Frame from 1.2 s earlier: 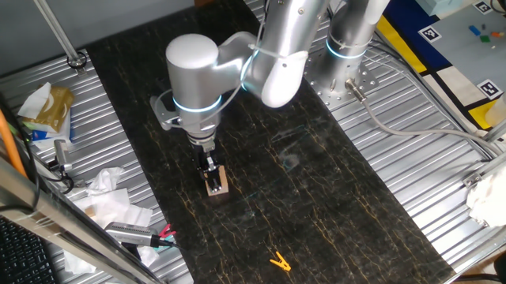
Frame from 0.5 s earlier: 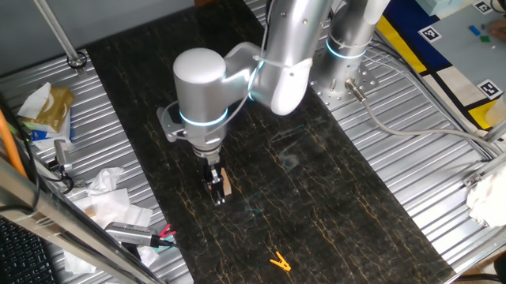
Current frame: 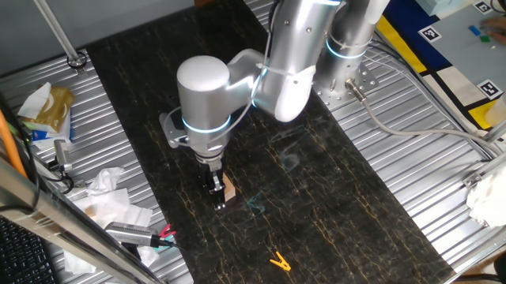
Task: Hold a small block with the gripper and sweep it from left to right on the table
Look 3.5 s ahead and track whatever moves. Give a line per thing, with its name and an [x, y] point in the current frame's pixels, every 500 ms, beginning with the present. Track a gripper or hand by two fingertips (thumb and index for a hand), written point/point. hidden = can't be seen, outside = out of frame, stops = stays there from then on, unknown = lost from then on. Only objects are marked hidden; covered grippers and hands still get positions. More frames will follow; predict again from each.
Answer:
small wooden block: [221, 189] [222, 192] [223, 194] [225, 197] [229, 206] [234, 213] [234, 216] [235, 218]
human hand: [490, 34]/[483, 24] [493, 45]/[490, 41] [496, 56]/[496, 58] [499, 65]/[501, 72] [501, 66]/[502, 74] stops
gripper: [218, 208]/[206, 183] [219, 203]/[208, 182] [222, 203]/[213, 181] [227, 217]/[217, 190] [231, 226]/[221, 197] [231, 236]/[222, 206] [228, 244]/[220, 213] [226, 249]/[218, 217]

